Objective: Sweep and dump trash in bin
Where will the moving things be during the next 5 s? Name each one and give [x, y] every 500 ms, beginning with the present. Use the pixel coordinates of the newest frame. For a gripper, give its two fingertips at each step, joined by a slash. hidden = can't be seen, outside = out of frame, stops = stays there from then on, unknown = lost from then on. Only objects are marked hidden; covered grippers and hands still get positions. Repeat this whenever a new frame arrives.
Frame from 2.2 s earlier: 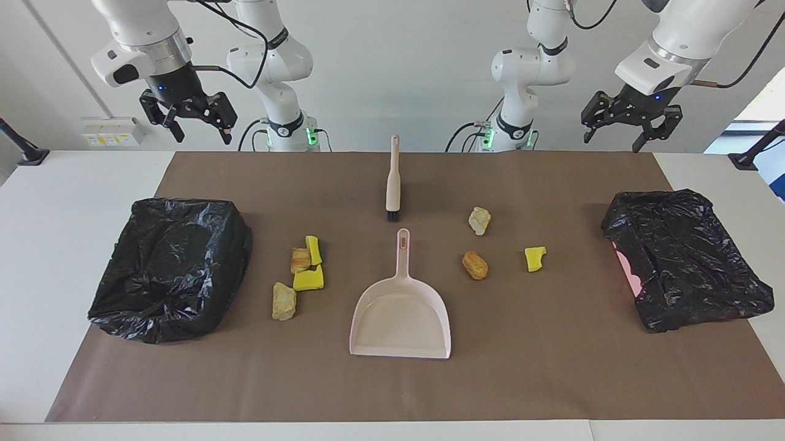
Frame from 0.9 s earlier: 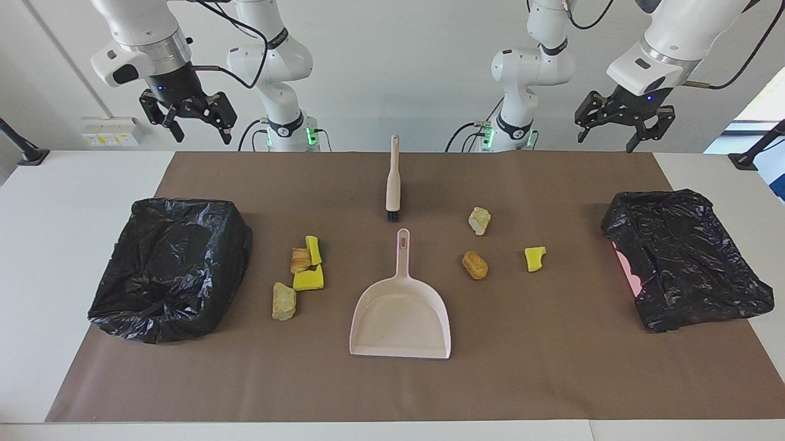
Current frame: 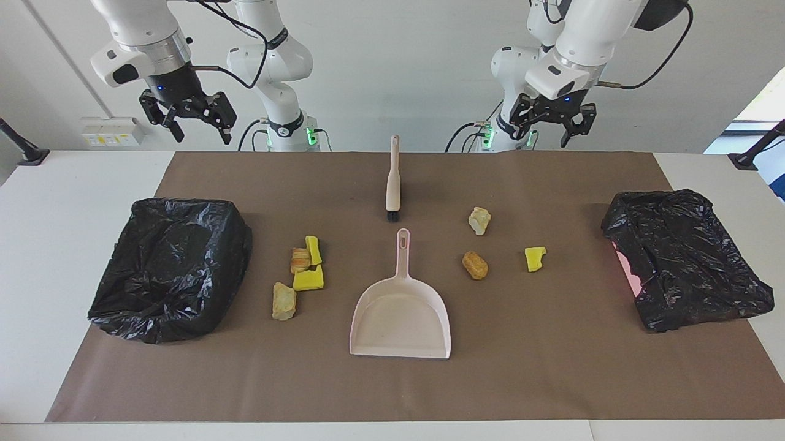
beige hand brush: [394, 181] [394, 181] [394, 181] [394, 181] [394, 181] [392, 182] [397, 183] [457, 204] [542, 234] [563, 247] [551, 250]
robot's left gripper: [486, 140]/[526, 145] [434, 137]/[469, 141] [395, 146]/[425, 150] [384, 154]/[412, 158] [383, 155]/[411, 159] [391, 159]/[402, 161] [406, 159]/[414, 159] [460, 172]/[469, 170] [523, 203]/[532, 201] [555, 220]/[565, 220] [551, 217]/[560, 219]
robot's right gripper: [182, 139]/[226, 141] [182, 139]/[226, 141] [182, 139]/[226, 141] [183, 138]/[226, 140] [182, 138]/[226, 140] [183, 137]/[226, 139] [184, 137]/[228, 139] [239, 168]/[281, 171] [310, 216]/[350, 221] [378, 246]/[413, 247] [384, 252]/[419, 252]

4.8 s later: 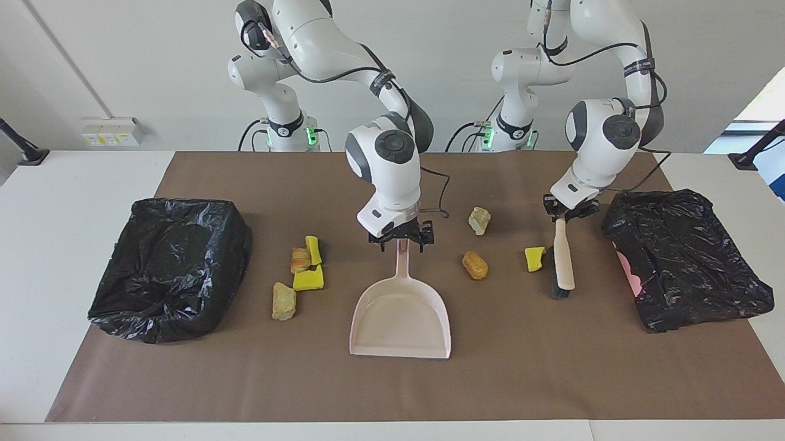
beige hand brush: [562, 254] [540, 246] [511, 231] [510, 240] [506, 261] [504, 276] [505, 262] [514, 239] [551, 244] [540, 259] [488, 236]
pale pink dustpan: [400, 311] [400, 311] [400, 311] [390, 309] [384, 278] [386, 251] [388, 226] [394, 211] [396, 212] [410, 213] [411, 213]
brown oval bread roll: [475, 265] [475, 265] [475, 265] [475, 265] [475, 265] [475, 265] [471, 254] [470, 249] [470, 249] [469, 249] [462, 245]
small notched yellow sponge piece: [535, 258] [521, 251] [495, 239] [494, 239] [494, 239] [494, 239] [494, 239] [494, 239] [494, 239] [494, 238] [480, 226]
robot's left gripper: [555, 220]/[564, 221] [536, 211]/[545, 214] [520, 199]/[529, 203] [520, 208]/[529, 211] [529, 237]/[537, 243] [530, 261]/[536, 268] [535, 245]/[539, 253] [548, 215]/[554, 223] [568, 215]/[578, 220] [548, 228]/[557, 231] [497, 205]/[505, 209]
robot's right gripper: [385, 250]/[419, 250] [385, 256]/[419, 256] [392, 262]/[412, 262] [382, 267]/[394, 266] [350, 224]/[361, 218] [335, 221]/[340, 211] [344, 207]/[346, 198] [353, 200]/[355, 191] [354, 207]/[355, 198] [368, 205]/[370, 196] [369, 201]/[371, 193]

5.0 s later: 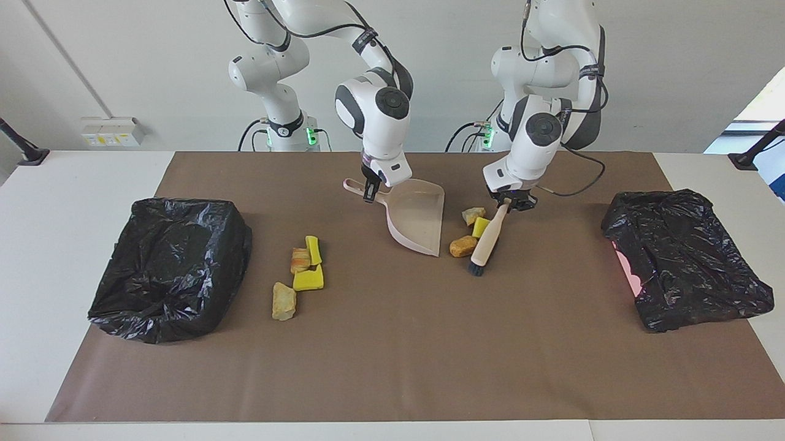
beige hand brush: [489, 236] [455, 215] [460, 203] [473, 195] [483, 180] [457, 186] [431, 196] [437, 196] [458, 201] [431, 181] [413, 167]
pale pink dustpan: [411, 213] [411, 213] [410, 213] [408, 212] [404, 211] [404, 211] [404, 211] [403, 211] [389, 214] [318, 205] [241, 204]
pale beige stone-like chunk: [473, 217] [467, 197] [467, 196] [465, 193] [466, 193] [451, 200] [420, 211] [413, 210] [403, 213] [336, 203] [262, 202]
brown oval bread roll: [464, 246] [428, 223] [420, 214] [416, 211] [412, 209] [409, 208] [394, 210] [391, 218] [378, 220] [303, 210] [223, 209]
small notched yellow sponge piece: [481, 227] [454, 200] [452, 200] [454, 200] [455, 200] [440, 202] [413, 214] [404, 218] [392, 221] [320, 213] [242, 212]
robot's left gripper: [499, 207]/[507, 210] [454, 182]/[462, 185] [457, 169]/[466, 171] [468, 156]/[476, 154] [463, 153]/[469, 149] [433, 166]/[439, 163] [412, 169]/[420, 168] [421, 166]/[429, 165] [444, 172]/[452, 170] [423, 159]/[431, 159] [400, 139]/[408, 139]
robot's right gripper: [369, 201]/[371, 193] [368, 202]/[371, 193] [368, 202]/[370, 193] [362, 207]/[363, 198] [360, 208]/[361, 200] [360, 209]/[361, 200] [360, 209]/[360, 200] [360, 209]/[360, 200] [347, 208]/[348, 199] [281, 190]/[285, 181] [184, 187]/[190, 177]

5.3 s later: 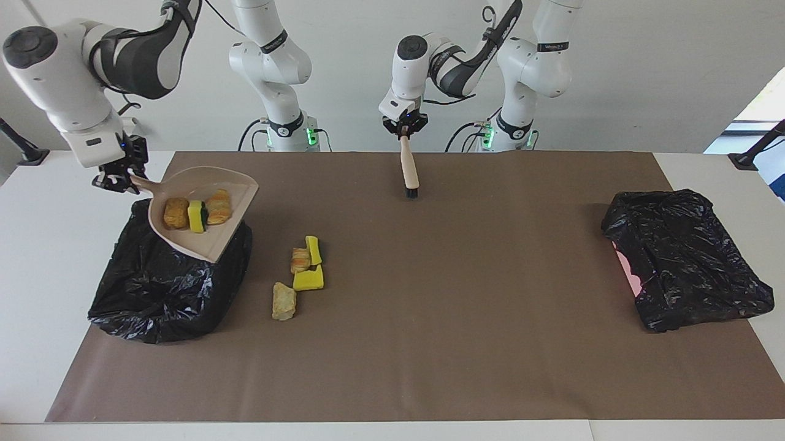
pale pink dustpan: [196, 209] [128, 228] [113, 231] [94, 220] [114, 204] [199, 215] [310, 243] [369, 269] [418, 291] [419, 299] [417, 301]
pale beige stone-like chunk: [218, 207] [155, 225] [161, 229] [173, 222] stops
brown oval bread roll: [177, 213] [111, 233] [134, 248] [165, 255] [172, 254] stops
small notched yellow sponge piece: [196, 217] [136, 236] [152, 242] [178, 235] stops
robot's left gripper: [398, 139]/[406, 138] [397, 143]/[404, 143] [388, 150]/[414, 149] [425, 168]/[460, 170] [504, 166]/[547, 172] [566, 140]/[613, 146] [588, 136]/[635, 140] [607, 134]/[654, 139] stops
robot's right gripper: [134, 192]/[141, 182] [57, 213]/[63, 202] [42, 229]/[43, 217] [22, 226]/[20, 213] [11, 169]/[16, 157] [147, 181]/[157, 172] [269, 193]/[281, 187] [353, 217]/[365, 215] [409, 240]/[421, 240] [409, 251]/[420, 250] [403, 252]/[427, 250]

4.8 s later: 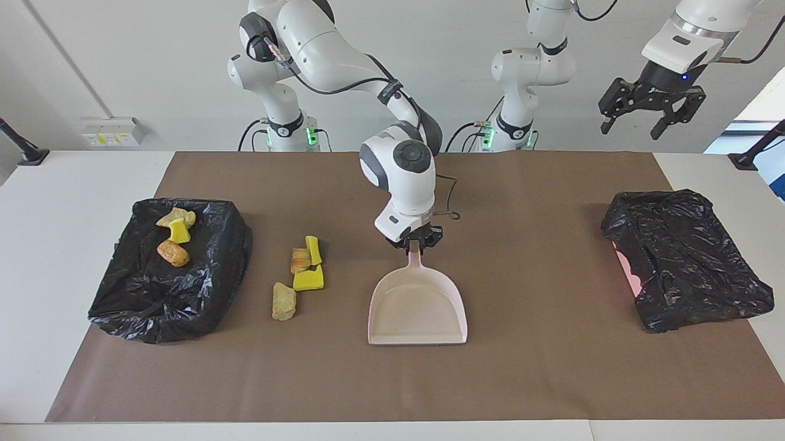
beige hand brush: [405, 165] [405, 165] [405, 165] [405, 165] [405, 165] [405, 165] [408, 169] [399, 174] [357, 184] [303, 222] [267, 270]
pale pink dustpan: [417, 301] [417, 301] [417, 301] [417, 301] [417, 301] [417, 301] [417, 301] [412, 302] [407, 299] [411, 277] [405, 254]
robot's left gripper: [607, 131]/[654, 136] [603, 129]/[650, 134] [563, 133]/[610, 141] [476, 184]/[518, 193] [410, 224]/[446, 231] [401, 238]/[434, 244] [399, 246]/[430, 252] [409, 254]/[422, 256] [411, 254]/[422, 256] [439, 229]/[448, 235] [441, 223]/[447, 232]
robot's right gripper: [408, 253]/[420, 252] [395, 241]/[430, 240] [390, 184]/[425, 181] [393, 144]/[423, 138] [390, 140]/[417, 134] [392, 144]/[418, 138] [403, 149]/[410, 147] [391, 151]/[399, 150] [348, 158]/[356, 157] [292, 189]/[302, 189] [254, 238]/[264, 238]

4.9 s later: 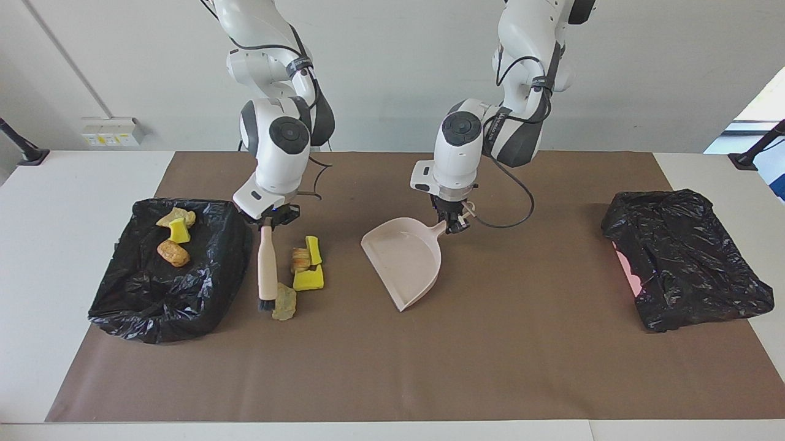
beige hand brush: [267, 265] [267, 296] [314, 285] [377, 260] [369, 247] [301, 234] [289, 233] [339, 230] [367, 226] [354, 213] [372, 191]
pale pink dustpan: [407, 256] [394, 246] [394, 244] [394, 244] [394, 244] [394, 244] [394, 244] [394, 244] [396, 245] [411, 249] [454, 250]
yellowish stone-like chunk: [283, 301] [283, 301] [326, 287] [393, 260] [404, 254] [405, 254] [405, 254] [405, 254] [409, 255] [425, 261] [465, 265]
striped orange bread piece: [300, 260] [300, 260] [302, 261] [302, 261] [302, 261] [302, 261] [304, 262] [358, 257] [386, 259] [404, 264] [443, 264]
narrow yellow sponge piece: [314, 250] [314, 250] [319, 248] [320, 247] [320, 247] [320, 247] [328, 243] [366, 236] [388, 235] [400, 243] [438, 242]
wide yellow sponge piece: [309, 279] [309, 279] [337, 259] [352, 245] [355, 243] [355, 243] [355, 243] [386, 231] [401, 229] [418, 234] [460, 235]
robot's left gripper: [442, 224]/[449, 232] [432, 219]/[437, 228] [431, 217]/[436, 226] [432, 218]/[437, 226] [432, 218]/[437, 227] [432, 218]/[437, 227] [432, 218]/[437, 227] [432, 218]/[437, 227] [432, 219]/[437, 227] [451, 228]/[456, 237] [492, 233]/[496, 243]
robot's right gripper: [260, 229]/[270, 229] [258, 258]/[268, 258] [301, 250]/[310, 249] [365, 228]/[374, 226] [365, 215]/[374, 212] [287, 192]/[297, 190] [279, 200]/[288, 199] [331, 200]/[340, 198] [359, 199]/[368, 196] [341, 180]/[350, 179] [369, 161]/[378, 161]

